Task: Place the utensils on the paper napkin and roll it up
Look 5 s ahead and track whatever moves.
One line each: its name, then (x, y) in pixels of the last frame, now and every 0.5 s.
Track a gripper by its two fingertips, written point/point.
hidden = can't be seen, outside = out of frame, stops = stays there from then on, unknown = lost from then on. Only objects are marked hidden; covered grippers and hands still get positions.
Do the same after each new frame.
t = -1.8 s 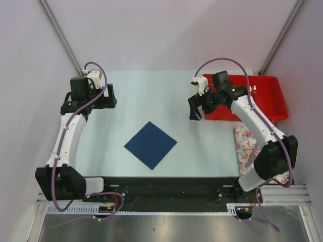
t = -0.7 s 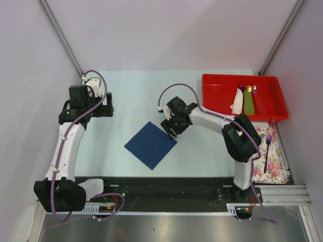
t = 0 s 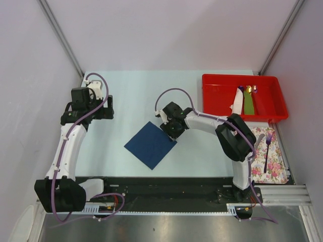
dark blue paper napkin: (150, 145) (156, 143) (162, 141) (166, 141) stops
robot's left gripper: (95, 111)/(113, 112) (95, 111)/(112, 111) (101, 114)/(117, 116) (104, 114)/(120, 116) (104, 105)/(121, 108) (111, 96)/(126, 99) stops
robot's right gripper: (171, 141)/(175, 137) (171, 142)/(171, 142) (182, 138)/(182, 138) (186, 139)/(188, 138) (187, 131)/(197, 122) (233, 119)/(250, 116) (256, 143)/(267, 148) (255, 145)/(262, 149) (255, 145)/(258, 147) (257, 146)/(257, 146) (259, 143)/(259, 143)

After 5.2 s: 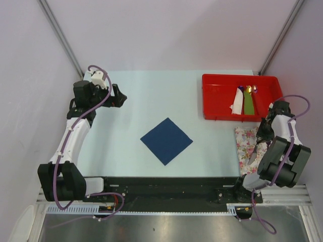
silver table knife: (256, 148) (250, 142) (255, 141) (252, 148) (251, 151) (251, 151) (253, 150) (254, 151) (254, 151) (255, 150) (257, 150)
robot's left gripper: (111, 95)/(126, 97) (112, 95)/(127, 97) (113, 96)/(127, 97) (113, 96)/(127, 98) (114, 100)/(128, 102) (113, 100)/(127, 103) (112, 100)/(127, 104) (113, 100)/(127, 103) (113, 100)/(127, 104) (114, 100)/(128, 104) (115, 96)/(129, 100)
robot's right gripper: (259, 141)/(259, 141) (253, 133)/(253, 133) (251, 125)/(251, 125) (244, 126)/(258, 126) (248, 138)/(258, 138) (250, 138)/(257, 138) (252, 136)/(252, 136) (252, 136)/(252, 136) (252, 146)/(262, 146) (255, 148)/(260, 148) (256, 148)/(258, 148)

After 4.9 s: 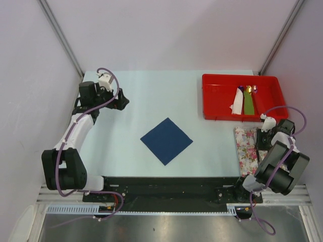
silver table knife: (257, 150) (258, 150) (251, 152) (242, 153) (242, 147) (237, 145) (235, 142) (234, 139) hidden hidden hidden
robot's left gripper: (115, 97)/(129, 101) (114, 95)/(128, 99) (116, 95)/(130, 99) (119, 95)/(133, 100) (120, 96)/(133, 101) (120, 96)/(133, 101) (120, 96)/(133, 101) (122, 97)/(135, 103) (141, 108)/(148, 116) (164, 147)/(166, 154) (170, 152)/(170, 153)
robot's right gripper: (256, 148)/(258, 148) (258, 147)/(258, 147) (249, 150)/(249, 150) (238, 148)/(238, 148) (237, 143)/(237, 143) (232, 142)/(232, 142) (230, 143)/(231, 140) (229, 137)/(229, 137) (197, 135)/(197, 135) (178, 147)/(178, 147) (177, 144)/(177, 144)

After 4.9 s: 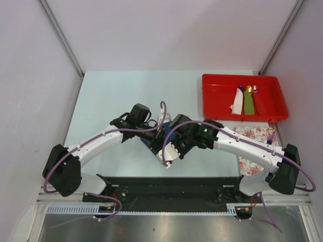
silver table knife: hidden hidden (163, 127) (164, 110) (159, 105) (156, 104) (156, 104) (159, 110) (164, 121) (169, 129) (167, 128)
robot's left gripper: (169, 152)/(170, 153) (172, 152)/(172, 154) (168, 147)/(168, 147) (162, 122)/(162, 122) (163, 118)/(163, 118) (162, 118)/(162, 118) (162, 119)/(162, 119) (163, 120)/(163, 120) (140, 118)/(151, 117) (123, 119)/(138, 118) (124, 118)/(138, 117)
robot's right gripper: (177, 145)/(177, 144) (175, 140)/(175, 140) (175, 136)/(171, 117) (174, 100)/(189, 92) (165, 100)/(173, 102) (157, 109)/(164, 110) (155, 108)/(160, 108) (156, 108)/(157, 108) (164, 117)/(164, 117) (169, 129)/(169, 129) (167, 126)/(167, 126)

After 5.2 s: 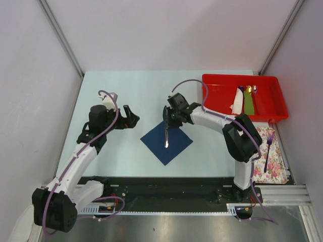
robot's left gripper: (124, 118)/(138, 117) (123, 118)/(138, 117) (123, 118)/(138, 117) (123, 118)/(137, 117) (122, 118)/(136, 117) (122, 119)/(136, 117) (122, 116)/(137, 116) (124, 112)/(138, 114) (130, 105)/(143, 108) stops
robot's right gripper: (167, 127)/(167, 127) (165, 129)/(165, 129) (165, 130)/(165, 130) (166, 131)/(166, 131) (165, 131)/(167, 132) (165, 130)/(168, 131) (164, 110)/(173, 111) (227, 98)/(239, 100) (256, 138)/(270, 142) (261, 155)/(269, 158) (266, 153)/(272, 155)

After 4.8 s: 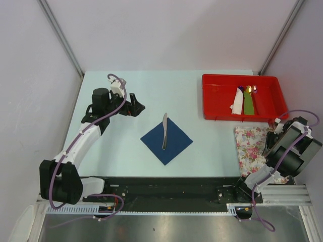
purple metal fork: hidden (267, 150) (257, 137) (242, 117) (200, 114) (173, 125) (170, 127) (169, 129) stops
robot's left gripper: (131, 104)/(144, 107) (133, 103)/(146, 106) (133, 102)/(146, 106) (130, 101)/(143, 103) (117, 96)/(132, 97) (115, 102)/(130, 102) (115, 105)/(130, 104) (115, 107)/(130, 106) (116, 107)/(130, 106) (119, 102)/(133, 104) (157, 143)/(158, 155)
robot's right gripper: (264, 155)/(271, 157) (266, 152)/(271, 153) (264, 146)/(264, 146) (247, 111)/(247, 111) (194, 112)/(194, 112) (172, 124)/(172, 124) (169, 126)/(169, 126) (169, 129)/(169, 129) (168, 129)/(171, 129) (166, 113)/(177, 114) (175, 128)/(184, 126)

